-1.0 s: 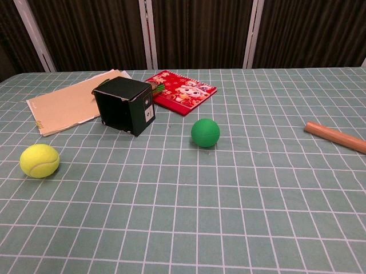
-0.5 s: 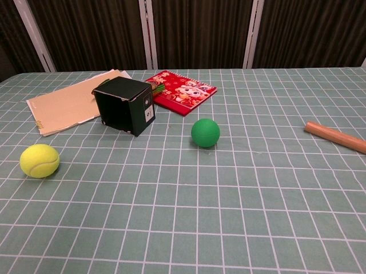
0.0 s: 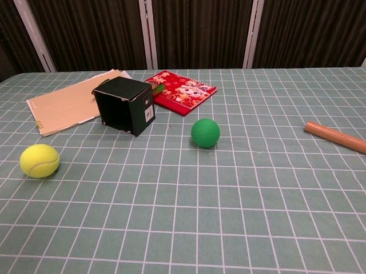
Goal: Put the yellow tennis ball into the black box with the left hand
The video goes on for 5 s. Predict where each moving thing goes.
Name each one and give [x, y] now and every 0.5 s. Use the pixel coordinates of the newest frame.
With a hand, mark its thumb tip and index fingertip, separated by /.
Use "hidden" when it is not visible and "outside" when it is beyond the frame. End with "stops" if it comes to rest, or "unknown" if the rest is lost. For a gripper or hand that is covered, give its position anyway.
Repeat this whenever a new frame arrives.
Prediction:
yellow tennis ball: [39, 161] [40, 161] [46, 156] [62, 144] [77, 136] [87, 131] [95, 126] [117, 117] [124, 114] [126, 110] [125, 108]
silver and black robot hand: outside outside [10, 188]/[19, 183] [31, 178]/[45, 169] [46, 169]/[63, 159] [56, 166]/[77, 150] [67, 163]/[92, 142] [75, 157]/[100, 135] [86, 154]/[114, 126] [95, 152]/[125, 120] [85, 157]/[117, 120]

